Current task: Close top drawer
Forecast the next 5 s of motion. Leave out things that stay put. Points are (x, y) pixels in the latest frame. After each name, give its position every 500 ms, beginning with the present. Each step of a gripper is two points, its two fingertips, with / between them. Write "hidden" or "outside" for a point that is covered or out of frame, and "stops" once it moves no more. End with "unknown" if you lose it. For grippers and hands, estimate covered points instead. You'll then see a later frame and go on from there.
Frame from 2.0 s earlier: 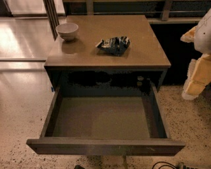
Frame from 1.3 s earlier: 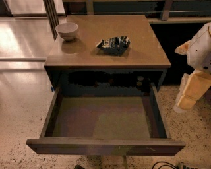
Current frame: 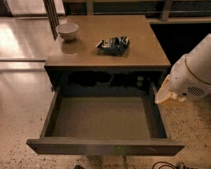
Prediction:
gray wooden drawer: (105, 120) (105, 120) (105, 120) (105, 120) (105, 120) (105, 120) (105, 120) (105, 118) (105, 113) stops
robot gripper with yellow fingers: (156, 100)/(157, 103) (148, 110)/(148, 113) (132, 133)/(133, 136) (126, 152)/(127, 156) (117, 167)/(118, 168) (112, 162)/(113, 165) (110, 161)/(111, 164) (108, 155)/(109, 158) (104, 148)/(105, 150) (105, 145)/(105, 148) (105, 140)/(106, 142)

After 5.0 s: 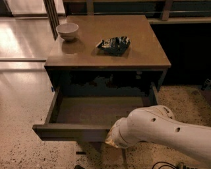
gray wooden drawer: (105, 111) (105, 108) (105, 107) (105, 104) (105, 101) (105, 100) (105, 97) (105, 95) (105, 93) stops
robot gripper with yellow fingers: (105, 140)/(106, 142) (104, 135)/(105, 137) (104, 131)/(104, 134) (105, 124)/(106, 126) (105, 119)/(106, 122) (106, 115)/(106, 117) (107, 108)/(107, 110) (107, 105)/(108, 107) (107, 102)/(108, 104) (106, 102)/(107, 105) (104, 101)/(105, 104)

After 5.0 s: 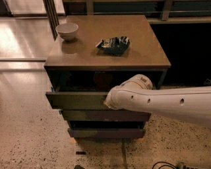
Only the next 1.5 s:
robot gripper with yellow fingers: (104, 101)/(105, 104) (107, 94)/(107, 96) (106, 92)/(107, 95) (105, 93)/(105, 95)

